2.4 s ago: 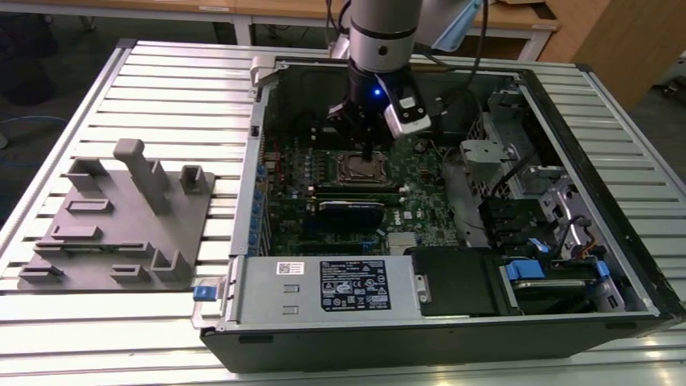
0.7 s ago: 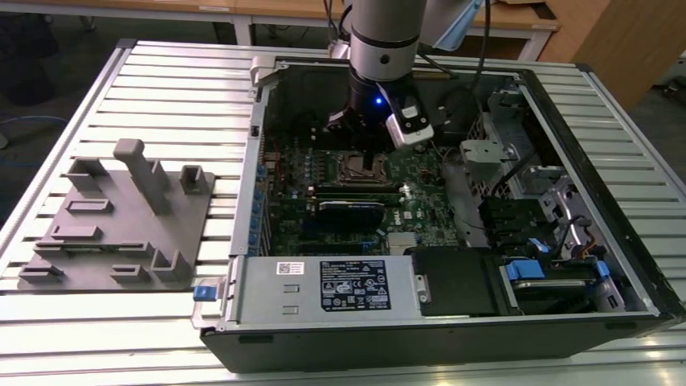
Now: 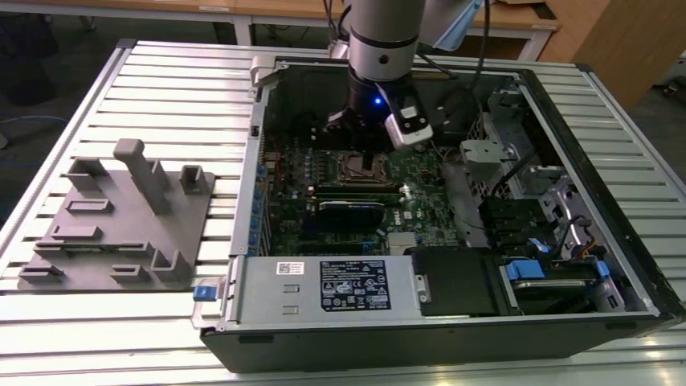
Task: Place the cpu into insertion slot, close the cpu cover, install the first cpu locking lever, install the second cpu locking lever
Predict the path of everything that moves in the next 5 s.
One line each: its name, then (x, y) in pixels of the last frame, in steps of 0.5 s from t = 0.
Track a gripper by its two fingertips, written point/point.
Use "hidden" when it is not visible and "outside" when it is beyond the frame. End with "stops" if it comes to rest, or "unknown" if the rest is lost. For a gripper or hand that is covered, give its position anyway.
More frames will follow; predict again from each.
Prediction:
gripper: (367, 169)/(367, 169) (366, 169)/(366, 169) (366, 169)/(366, 169) (366, 169)/(366, 169) (364, 169)/(364, 169) (359, 170)/(359, 170) (359, 171)/(359, 171) (360, 173)/(360, 173) (359, 174)/(358, 174) stops

